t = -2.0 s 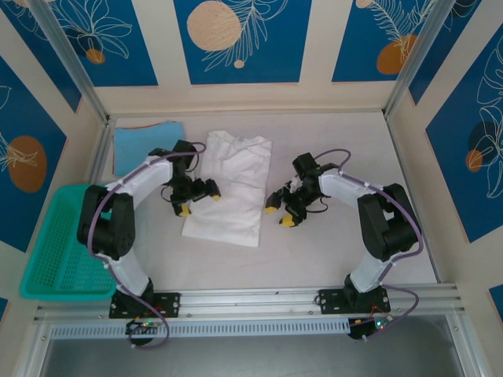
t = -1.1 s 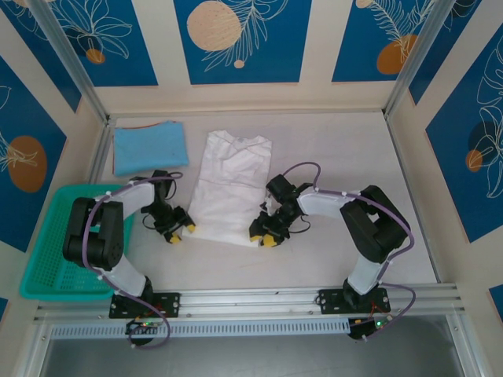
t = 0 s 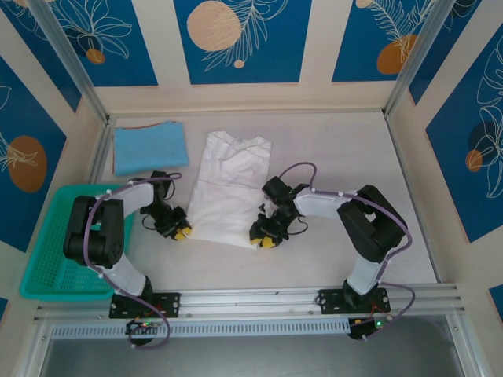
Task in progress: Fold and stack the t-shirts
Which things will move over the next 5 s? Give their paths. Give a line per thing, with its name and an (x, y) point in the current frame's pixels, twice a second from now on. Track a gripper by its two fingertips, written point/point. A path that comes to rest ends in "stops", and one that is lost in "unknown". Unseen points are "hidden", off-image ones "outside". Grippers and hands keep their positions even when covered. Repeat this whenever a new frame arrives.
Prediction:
white t-shirt: (229, 190) (233, 191) (239, 194) (247, 203) (250, 196) (250, 185) (250, 181) (248, 185) (244, 195) (240, 204) (235, 209)
robot's left gripper: (185, 237)/(188, 234) (187, 236)/(188, 235) (205, 247)/(206, 246) (209, 253)/(210, 253) (215, 227)/(216, 227) (220, 180)/(220, 180) (207, 154)/(216, 142) (211, 151)/(221, 142) (231, 199)/(241, 194) (217, 226)/(233, 220) (223, 176)/(231, 172)
robot's right gripper: (252, 242)/(261, 245) (256, 245)/(257, 245) (276, 244)/(277, 245) (284, 252)/(285, 252) (287, 227)/(287, 228) (285, 183)/(286, 183) (276, 143)/(281, 151) (278, 163)/(283, 169) (264, 200)/(267, 202) (267, 220)/(271, 223) (251, 174)/(255, 177)

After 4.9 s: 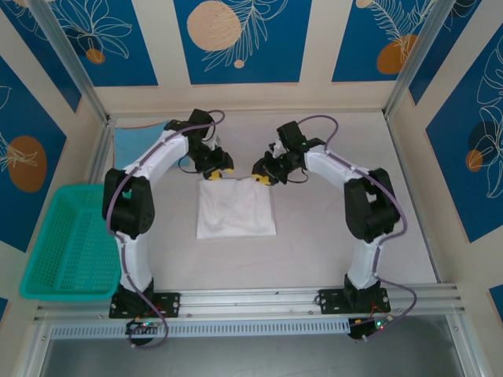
white t-shirt: (235, 209) (233, 208) (232, 208) (232, 208) (230, 208) (225, 207) (225, 207) (224, 204) (214, 187) (200, 166) (187, 145)
robot's left gripper: (222, 178)/(231, 173) (210, 184)/(217, 180) (194, 177)/(215, 166) (185, 211)/(203, 204) (192, 211)/(207, 208) (186, 206)/(206, 203) (185, 208)/(199, 207) (197, 203)/(198, 203) (197, 174)/(197, 174) (195, 142)/(195, 142) (175, 126)/(175, 126)
robot's right gripper: (253, 176)/(258, 180) (257, 176)/(261, 179) (259, 166)/(266, 173) (257, 178)/(269, 186) (261, 185)/(273, 191) (266, 185)/(278, 191) (266, 185)/(277, 192) (266, 186)/(277, 192) (271, 186)/(283, 192) (281, 185)/(294, 190) (283, 186)/(296, 191)

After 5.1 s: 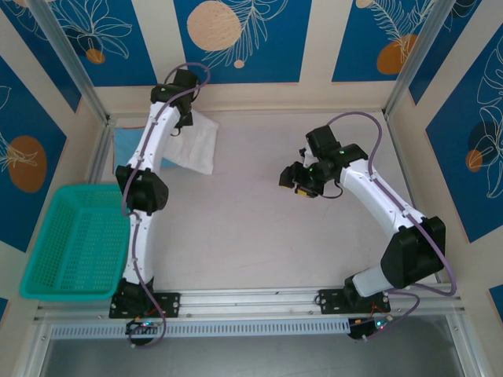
white t-shirt: (185, 141) (163, 137) (155, 141) (152, 145) stops
robot's left gripper: (171, 123)/(171, 123) (146, 120)/(146, 120) (106, 134)/(124, 129) (101, 135)/(126, 120) (195, 146)/(222, 138) (168, 153)/(197, 151) (161, 164)/(188, 164) (156, 156)/(183, 156) (162, 153)/(188, 156) (162, 157)/(188, 160) (151, 167)/(178, 169)
robot's right gripper: (282, 186)/(296, 191) (278, 184)/(292, 189) (276, 183)/(290, 188) (291, 171)/(306, 178) (312, 179)/(339, 188) (323, 188)/(349, 197) (328, 183)/(355, 190) (324, 178)/(350, 183) (322, 173)/(348, 175) stops

